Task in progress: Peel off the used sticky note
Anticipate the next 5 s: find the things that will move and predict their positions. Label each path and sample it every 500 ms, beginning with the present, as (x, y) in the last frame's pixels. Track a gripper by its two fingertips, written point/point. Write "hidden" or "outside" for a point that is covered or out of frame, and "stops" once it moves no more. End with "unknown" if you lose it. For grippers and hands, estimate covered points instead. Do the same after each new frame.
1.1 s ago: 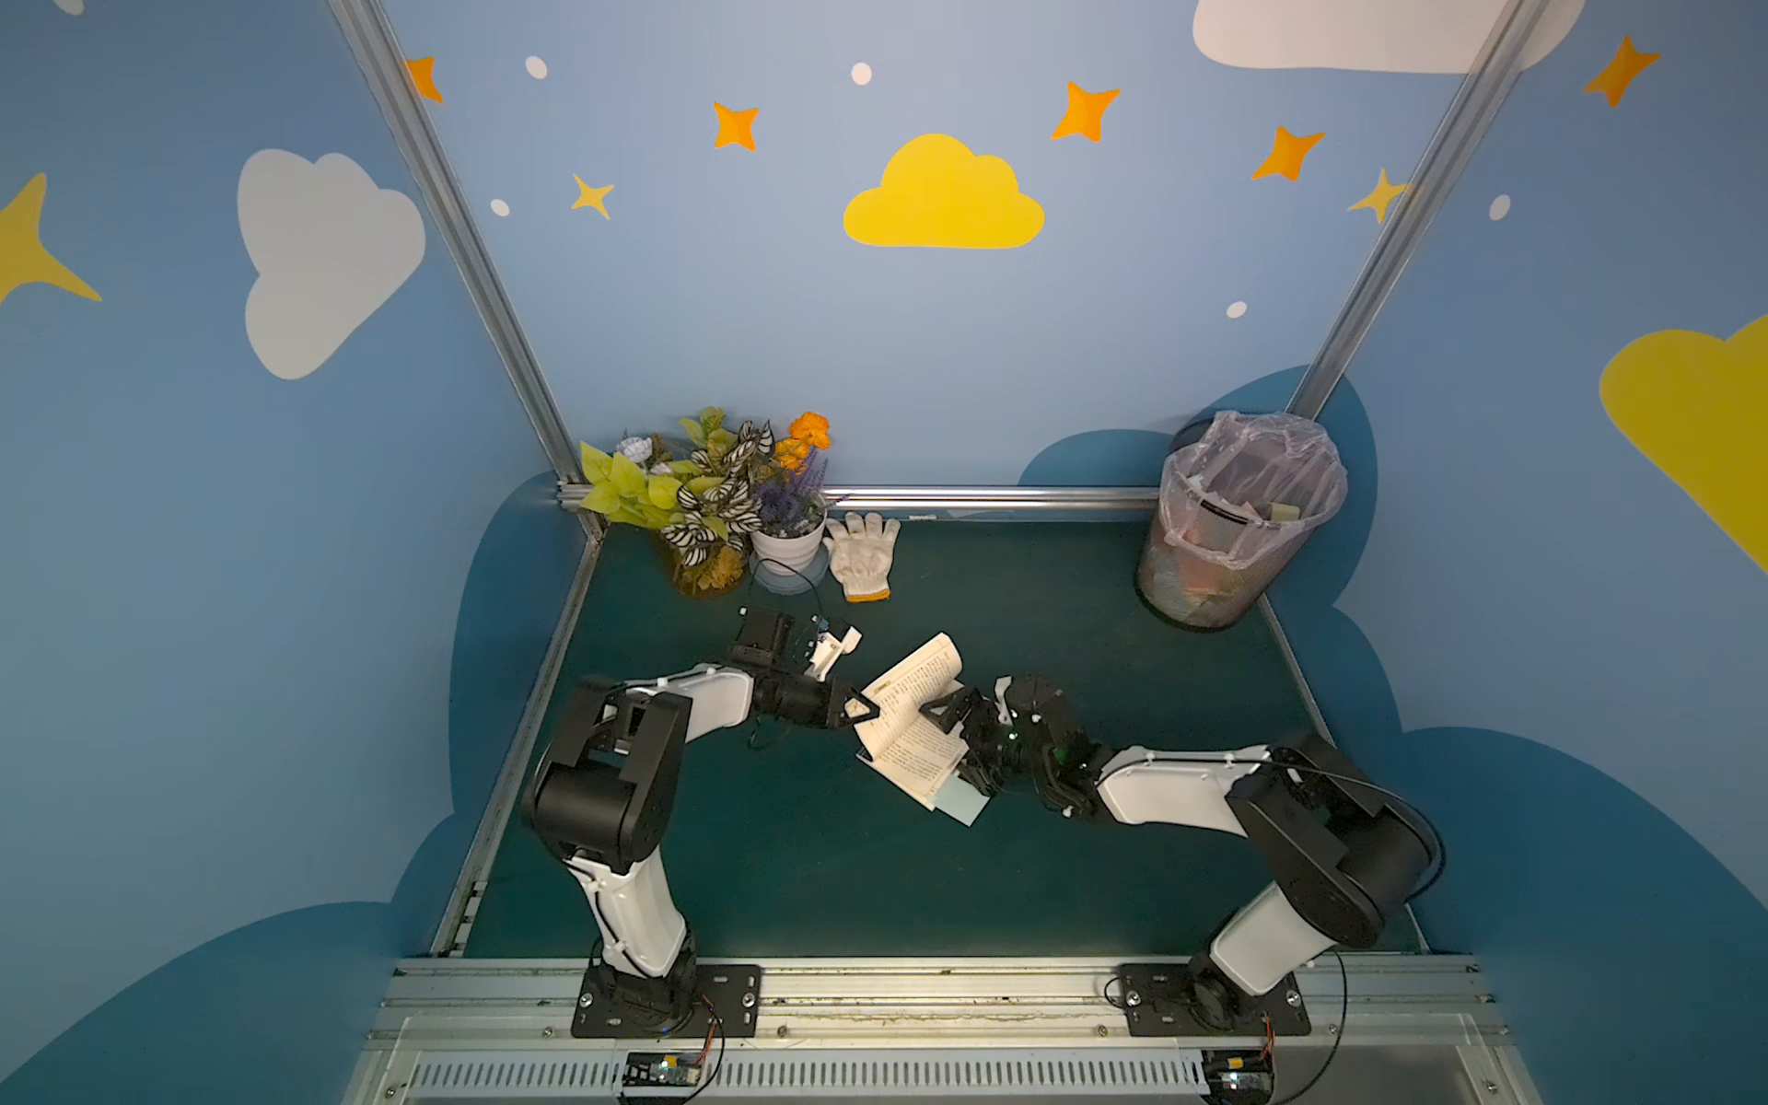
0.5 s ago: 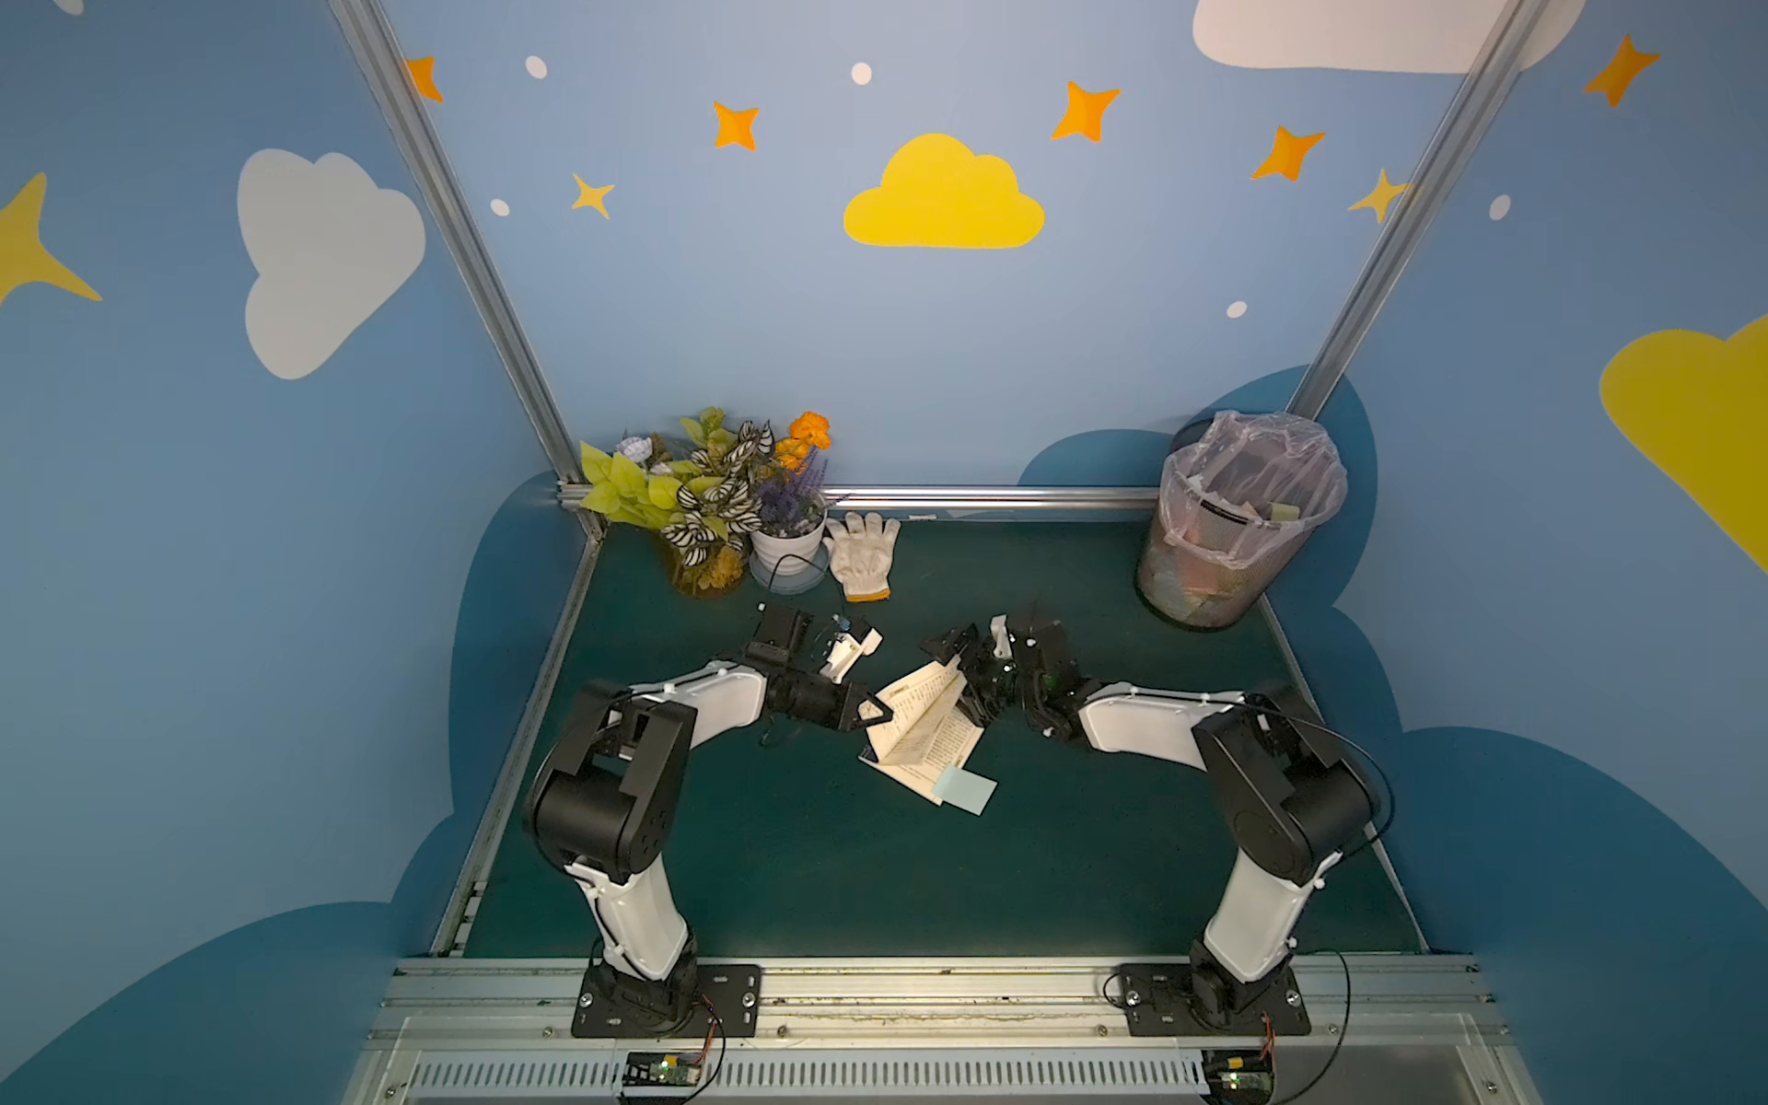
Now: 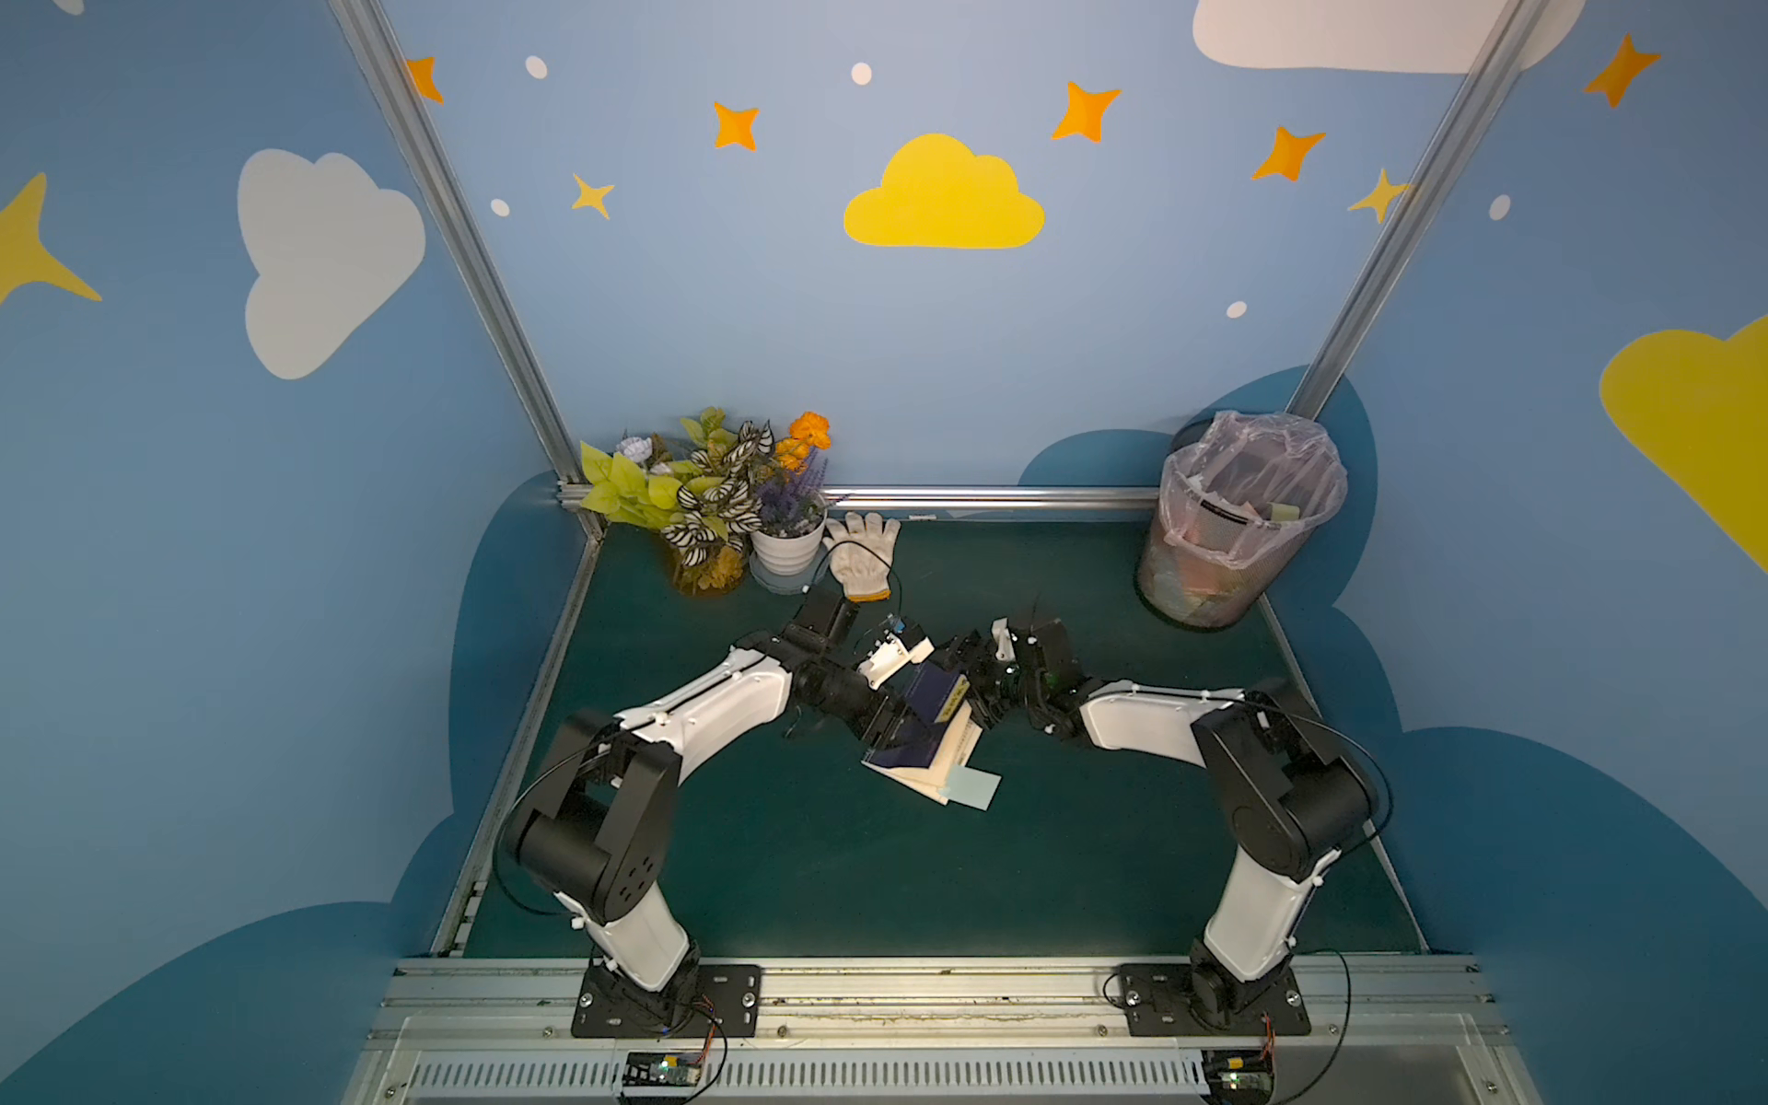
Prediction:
light blue sticky note: (972, 787) (977, 791) (986, 796) (982, 798) (972, 798) (971, 773) (972, 773) (972, 773) (976, 775) (1004, 770) (1097, 643)
left gripper: (920, 721)/(903, 749) (929, 745)/(912, 769) (953, 788)/(936, 807) (963, 770)/(949, 787) (937, 743)/(920, 765) (900, 703)/(895, 710) stops
right gripper: (937, 649)/(945, 663) (957, 680)/(962, 691) (961, 685)/(967, 696) (961, 683)/(967, 695) (959, 671)/(967, 685) (962, 680)/(970, 694) (956, 725)/(964, 740) (980, 756)/(997, 780) (982, 768)/(995, 784) (1009, 764)/(1012, 771) (1098, 646)/(1101, 655)

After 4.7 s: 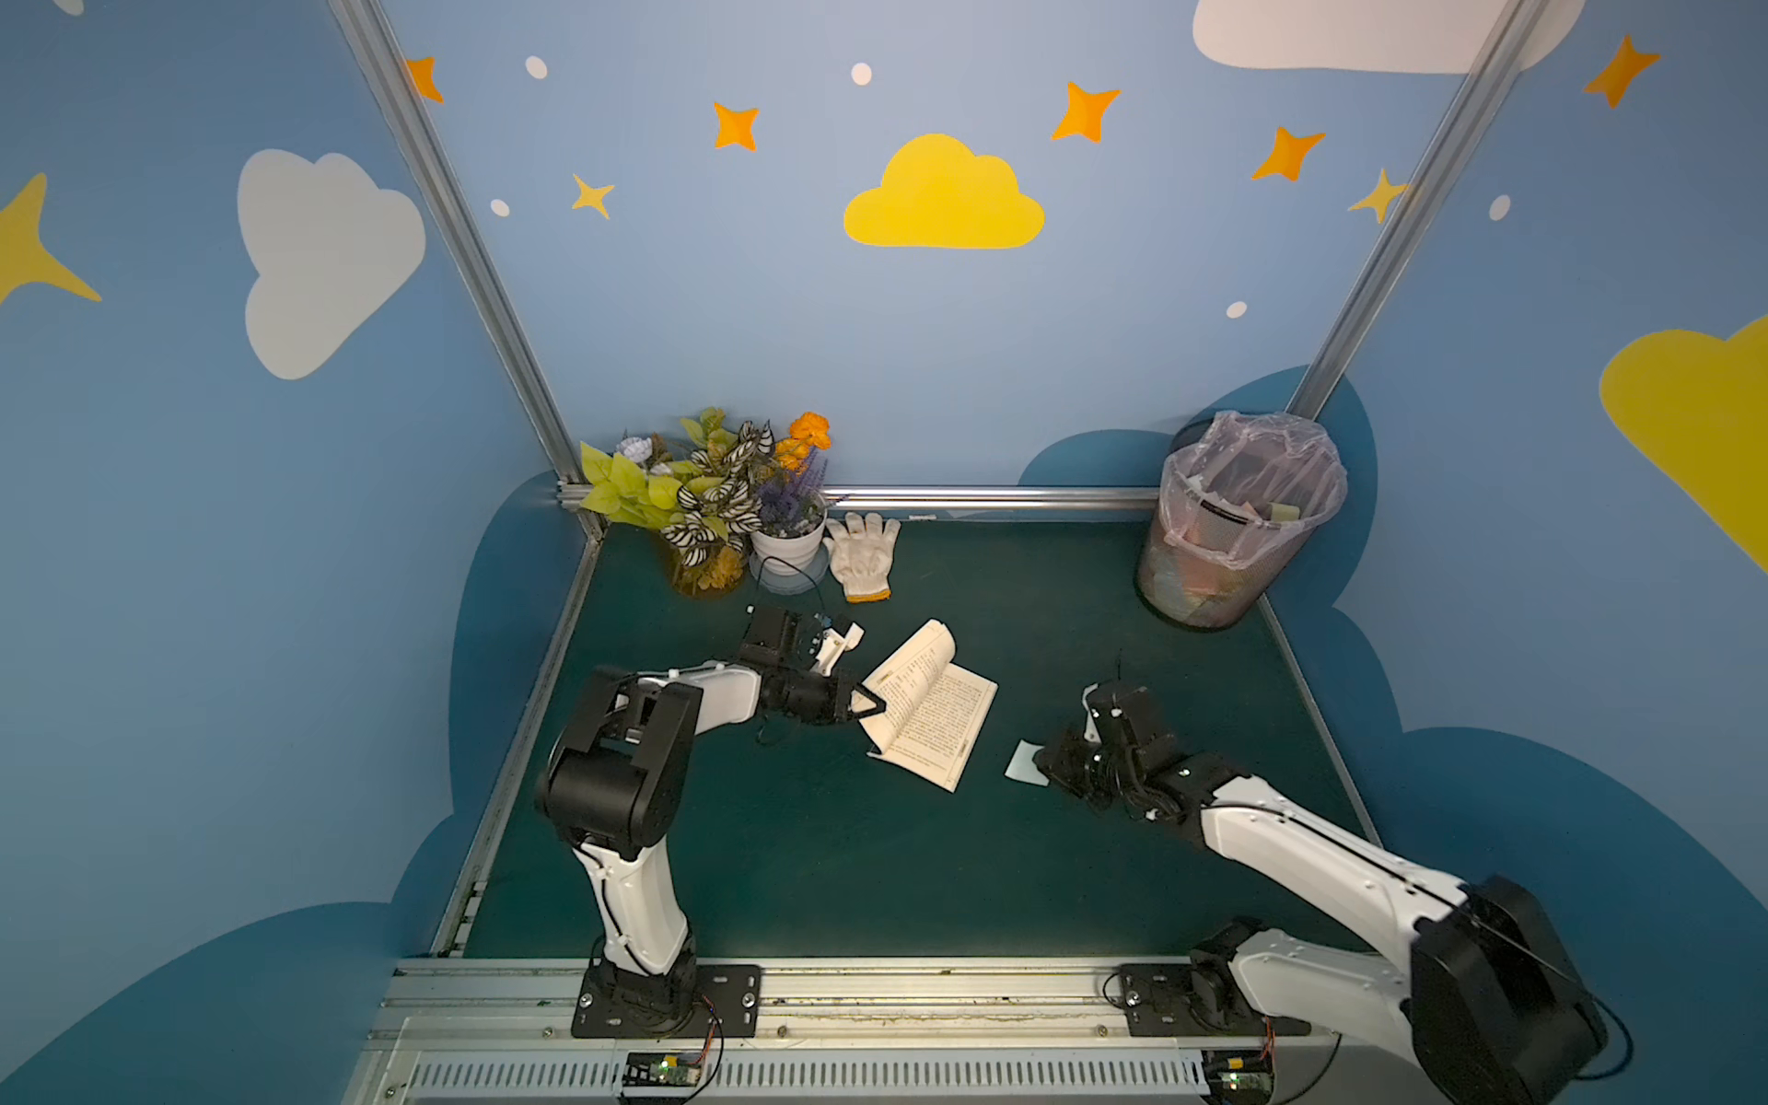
light blue sticky note: (1030, 762) (1155, 539) hidden hidden hidden hidden hidden hidden hidden hidden hidden
left gripper: (887, 704)/(884, 710) (887, 704)/(884, 710) (887, 704)/(884, 710) (887, 704)/(884, 710) (891, 704)/(888, 710) (906, 703)/(900, 717) (870, 696)/(856, 723) (821, 697)/(804, 732) (798, 694)/(783, 736) stops
right gripper: (1033, 757)/(1036, 765) (1155, 550)/(1158, 558) (1175, 471)/(1178, 480) (1185, 453)/(1192, 468) (1164, 417)/(1161, 447) (1114, 402)/(1098, 450) (1100, 565)/(1086, 614) (1111, 649)/(1099, 697) (1125, 676)/(1116, 719) (1132, 690)/(1124, 729) (1137, 684)/(1129, 720)

